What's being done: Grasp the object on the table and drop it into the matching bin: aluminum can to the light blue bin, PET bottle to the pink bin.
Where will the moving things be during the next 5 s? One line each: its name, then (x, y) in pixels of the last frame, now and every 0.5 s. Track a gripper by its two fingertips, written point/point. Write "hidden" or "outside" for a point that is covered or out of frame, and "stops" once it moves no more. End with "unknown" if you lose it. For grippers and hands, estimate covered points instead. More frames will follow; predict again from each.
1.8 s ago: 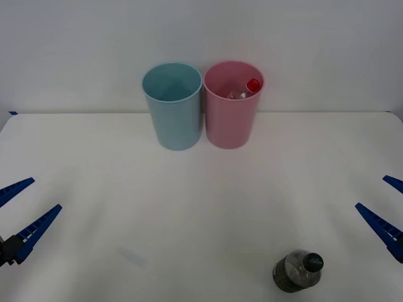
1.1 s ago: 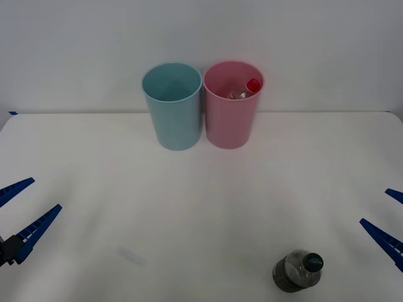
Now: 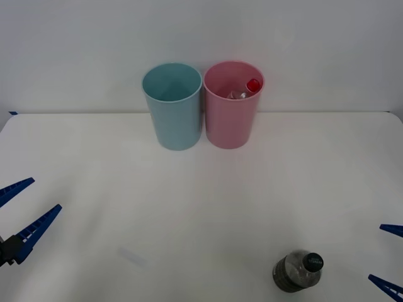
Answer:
dark PET bottle with black cap: (298, 271) (298, 271) (298, 271) (298, 271) (298, 271) (298, 271) (298, 266) (298, 248) (299, 231) (298, 204) (294, 153)
robot's right gripper: (374, 275)/(384, 230) (372, 293)/(376, 242) (344, 298)/(351, 248) (319, 298)/(328, 249) (296, 294)/(306, 248) (283, 292)/(293, 246) (282, 274)/(287, 257) (281, 264)/(284, 254) (282, 242)/(285, 233) (279, 207)/(283, 198) (277, 156)/(282, 149)

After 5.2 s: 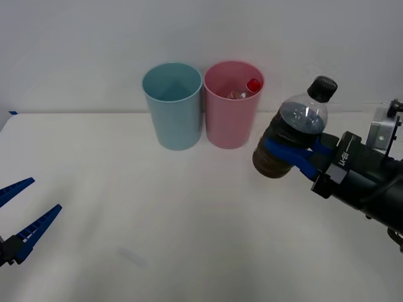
dark PET bottle with black cap: (292, 130) (276, 79) (258, 49) (243, 39) (235, 52) (228, 64) (227, 70) (226, 76) stops
robot's right gripper: (272, 134)/(277, 128) (257, 82)/(263, 78) (243, 51)/(249, 47) (231, 41)/(237, 38) (228, 37)/(234, 35) (216, 42)/(244, 31) (218, 56)/(247, 41) (242, 85)/(270, 65) (282, 118)/(308, 95) (319, 160)/(346, 132) (350, 199)/(376, 168)

